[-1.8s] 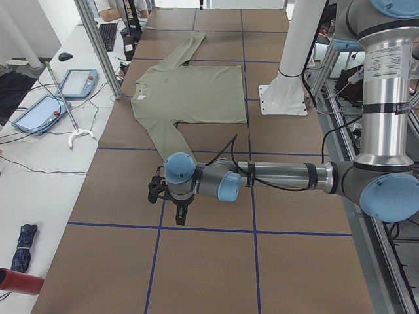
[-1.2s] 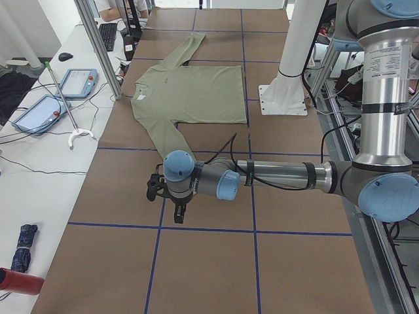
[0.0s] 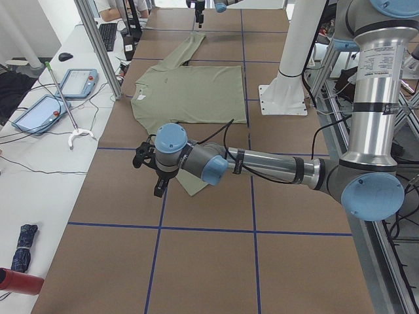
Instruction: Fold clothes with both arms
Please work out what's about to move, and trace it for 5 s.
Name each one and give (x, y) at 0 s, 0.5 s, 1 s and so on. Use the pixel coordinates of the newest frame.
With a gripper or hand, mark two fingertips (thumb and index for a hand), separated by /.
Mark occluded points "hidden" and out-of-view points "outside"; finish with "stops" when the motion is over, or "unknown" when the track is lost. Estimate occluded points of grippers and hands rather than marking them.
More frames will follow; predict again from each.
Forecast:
hand on the left: outside outside outside outside outside outside (10, 69)/(13, 66) (24, 91)/(28, 92) stops
hand on the right: outside outside outside outside outside outside (13, 69)/(16, 74) (27, 87)/(30, 90) stops
robot's right gripper: (201, 29)/(198, 24) (200, 31)/(198, 26) (200, 33)/(198, 27) (200, 35)/(199, 29) (201, 37)/(199, 31) (201, 37)/(200, 34) (199, 35)/(199, 35) (188, 35)/(188, 35) (172, 43)/(171, 43) (166, 61)/(166, 61) (178, 91)/(178, 91)

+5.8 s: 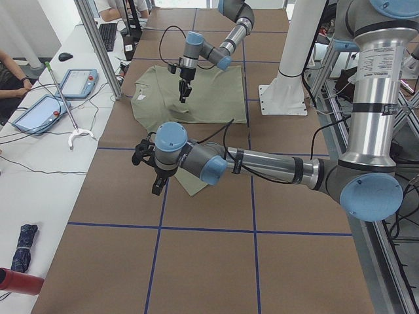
robot's left gripper: (159, 190)/(168, 170) (159, 190)/(169, 170) (167, 185)/(172, 166) (185, 184)/(185, 166) (201, 188)/(197, 172) (202, 195)/(198, 178) (201, 196)/(197, 180) (201, 196)/(198, 181) (199, 191)/(198, 186) (198, 187)/(198, 187) (191, 164)/(191, 163)
robot's right gripper: (183, 105)/(181, 103) (186, 108)/(182, 102) (186, 89)/(185, 82) (189, 63)/(190, 56) (196, 49)/(195, 41) (198, 47)/(198, 39) (198, 46)/(198, 38) (198, 46)/(198, 38) (199, 46)/(199, 38) (199, 45)/(199, 38) (202, 43)/(201, 35)

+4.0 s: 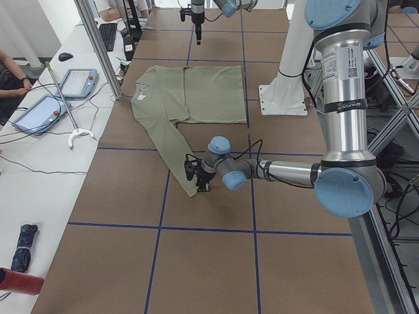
olive green long-sleeve shirt: (185, 106) (184, 105) (184, 104) (184, 101) (185, 99) (187, 96) stops
robot's left gripper: (199, 191)/(198, 186) (198, 188)/(198, 187) (192, 166)/(192, 165) (172, 126)/(171, 125) (160, 84)/(160, 84) (175, 53)/(175, 52) (186, 55)/(186, 54) (190, 55)/(190, 55) (198, 57)/(195, 50) (194, 64)/(191, 52) (192, 84)/(192, 72)
robot's right gripper: (199, 46)/(199, 38) (199, 46)/(199, 38) (202, 43)/(201, 35) (208, 37)/(208, 29) (210, 32)/(211, 25) (209, 29)/(210, 22) (208, 29)/(210, 22) (208, 29)/(209, 22) (208, 29)/(209, 22) (207, 30)/(208, 23) (209, 39)/(211, 33)

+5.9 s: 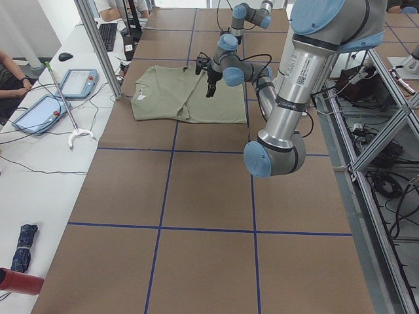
hand on the left: (24, 90)/(29, 91) (24, 90)/(29, 91) (24, 90)/(29, 91) (24, 90)/(29, 91) (24, 90)/(29, 91) (24, 90)/(29, 91) (24, 90)/(29, 91) (24, 88)/(29, 89) (24, 76)/(29, 78) (19, 68)/(24, 71) (13, 61)/(18, 64)
robot's left gripper: (207, 97)/(209, 84) (208, 97)/(209, 83) (209, 95)/(210, 81) (209, 95)/(210, 81) (209, 95)/(210, 82) (215, 104)/(215, 90) (241, 113)/(239, 101) (245, 122)/(242, 111) (245, 125)/(242, 115) (245, 126)/(242, 117) (245, 126)/(243, 119)
robot's right gripper: (233, 64)/(233, 58) (237, 69)/(237, 62) (238, 72)/(238, 64) (239, 72)/(238, 65) (238, 70)/(238, 69) (238, 68)/(238, 68) (239, 65)/(239, 65) stops

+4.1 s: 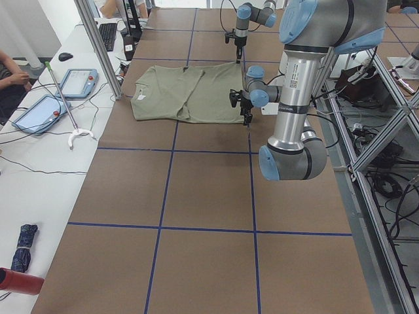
olive green long-sleeve shirt: (189, 94) (189, 94) (189, 94) (190, 93) (191, 91) (197, 90) (211, 90) (204, 92) (196, 94) (191, 93) (190, 93)
hand on the left: (24, 73)/(29, 76) (18, 66)/(23, 69) (12, 59)/(16, 63) (9, 57)/(14, 61) (15, 68)/(20, 71) (19, 77)/(25, 80) (19, 84)/(25, 86) (19, 88)/(25, 91) stops
robot's left gripper: (245, 125)/(242, 116) (245, 126)/(243, 118) (245, 125)/(243, 119) (244, 120)/(244, 120) (245, 112)/(245, 112) (257, 102)/(257, 101) (273, 96)/(273, 96) (253, 92)/(253, 92) (226, 91)/(226, 91) (204, 98)/(204, 98) (185, 104)/(185, 104)
robot's right gripper: (238, 64)/(238, 64) (238, 64)/(238, 64) (237, 64)/(237, 63) (237, 63)/(237, 63) (237, 61)/(237, 61) (245, 54)/(245, 54) (253, 49)/(253, 49) (239, 48)/(239, 48) (214, 48)/(214, 48) (190, 49)/(190, 49) (178, 51)/(178, 51)

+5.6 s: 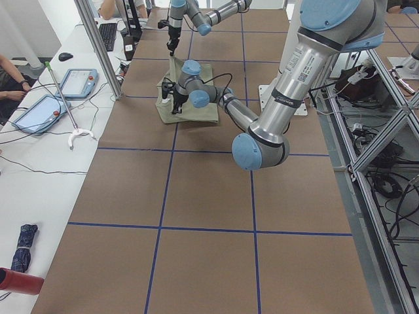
robot's left gripper: (173, 115)/(173, 115) (169, 116)/(169, 115) (165, 114)/(165, 114) (163, 115)/(163, 115) (163, 116)/(162, 115) (162, 115)/(162, 113) (162, 117)/(161, 105) (163, 113)/(162, 100) stops
robot's right gripper: (172, 57)/(172, 57) (170, 58)/(171, 58) (169, 59)/(169, 59) (168, 58)/(168, 57) (167, 58)/(168, 57) (167, 59)/(168, 58) (168, 60)/(172, 55) (190, 64)/(193, 59) (204, 68)/(206, 63) (206, 71)/(207, 65) (207, 69)/(207, 68)

